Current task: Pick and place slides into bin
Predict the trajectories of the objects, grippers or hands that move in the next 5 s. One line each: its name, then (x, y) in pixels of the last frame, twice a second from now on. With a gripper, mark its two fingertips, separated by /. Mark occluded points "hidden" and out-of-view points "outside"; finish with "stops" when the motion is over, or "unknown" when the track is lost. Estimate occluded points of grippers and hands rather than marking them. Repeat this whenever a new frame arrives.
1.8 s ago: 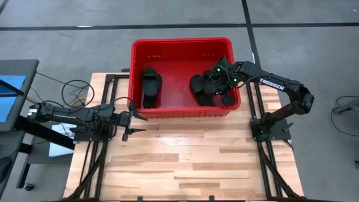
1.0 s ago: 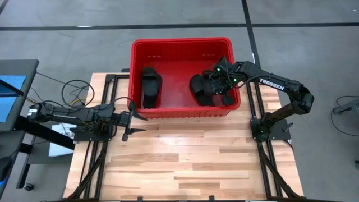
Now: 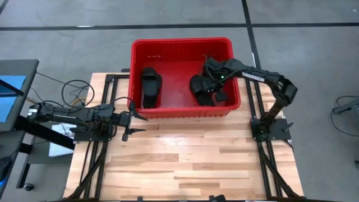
robot's right gripper: (211, 92)/(211, 92) (210, 91)/(210, 91) (209, 92)/(209, 92) (210, 92)/(210, 92) (210, 90)/(210, 90) (209, 91)/(209, 91) (208, 97)/(208, 97) stops

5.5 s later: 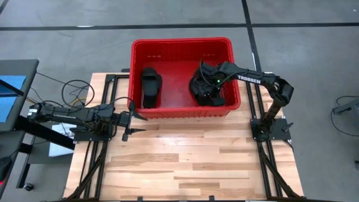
robot's left gripper: (148, 121)/(146, 130) (148, 121)/(146, 130) (148, 121)/(146, 130) (148, 121)/(146, 130) (148, 121)/(146, 130) (148, 121)/(146, 130) (148, 121)/(146, 130) (142, 129)/(139, 137) (135, 134)/(131, 142) (135, 133)/(131, 141) (135, 131)/(132, 139)
robot's right gripper: (209, 99)/(208, 97) (207, 98)/(206, 95) (209, 99)/(207, 91) (208, 93)/(206, 85) (208, 92)/(206, 84) (233, 114)/(223, 108) (239, 137)/(228, 134) (240, 149)/(229, 148) (253, 161)/(242, 163) (275, 163)/(265, 167) (269, 165)/(260, 167)

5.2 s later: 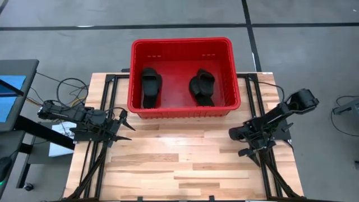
robot's right gripper: (269, 165)/(260, 167) (254, 167)/(246, 168) (242, 162)/(236, 161) (244, 161)/(241, 160) (246, 160)/(244, 158) stops

